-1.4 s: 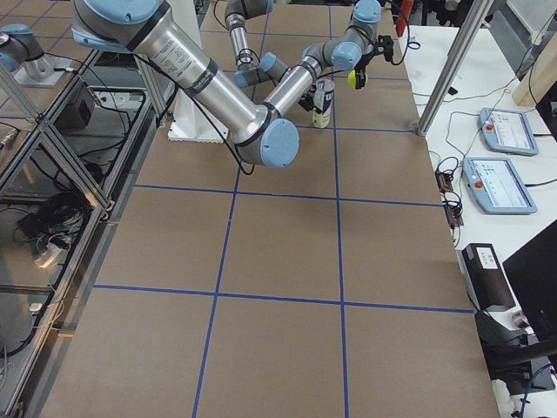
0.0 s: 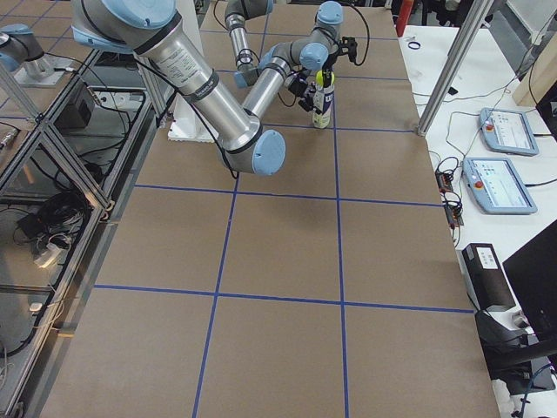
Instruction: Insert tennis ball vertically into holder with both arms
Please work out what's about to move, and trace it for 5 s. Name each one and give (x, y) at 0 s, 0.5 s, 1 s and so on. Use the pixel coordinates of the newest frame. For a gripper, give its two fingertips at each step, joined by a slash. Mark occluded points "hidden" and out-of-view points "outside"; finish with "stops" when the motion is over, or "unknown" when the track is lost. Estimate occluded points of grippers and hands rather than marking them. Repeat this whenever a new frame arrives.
yellow tennis ball: (325, 79) (323, 79) (322, 79) (322, 90) (323, 102) stops
robot's left gripper: (327, 102)/(320, 114) (327, 102)/(320, 114) (327, 102)/(320, 114) (327, 102)/(320, 114) (327, 102)/(320, 114) (326, 102)/(319, 114) (325, 102)/(317, 114) (320, 97)/(312, 108) (305, 92)/(295, 102) (307, 74)/(297, 84) (323, 44)/(318, 53)
robot's right gripper: (324, 74)/(326, 87) (321, 74)/(322, 87) (321, 75)/(323, 88) (321, 72)/(323, 90) (322, 69)/(324, 87) (325, 66)/(328, 84) (336, 61)/(337, 80) (348, 51)/(349, 72) (359, 48)/(359, 71) (376, 86)/(379, 108) (375, 149)/(386, 171)

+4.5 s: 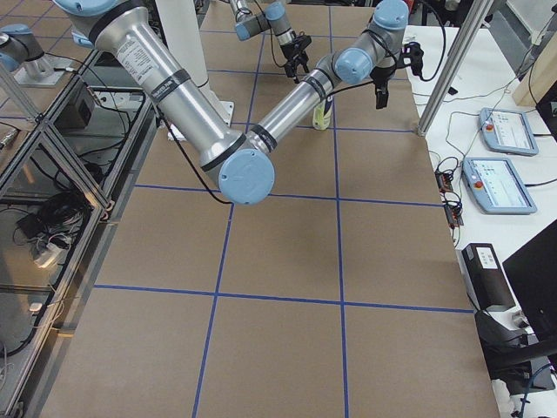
robot's left gripper: (306, 75)/(296, 85) (322, 46)/(317, 54) (334, 13)/(328, 22) outside/(330, 6) outside/(325, 3) outside outside stops
robot's right gripper: (376, 82)/(378, 105) (376, 146)/(387, 167) (355, 197)/(369, 220) (345, 221)/(358, 245) (334, 240)/(344, 266) (318, 257)/(323, 286) (307, 268)/(308, 299) (300, 274)/(298, 306) (303, 272)/(301, 306) (306, 263)/(304, 296) (305, 263)/(302, 296)

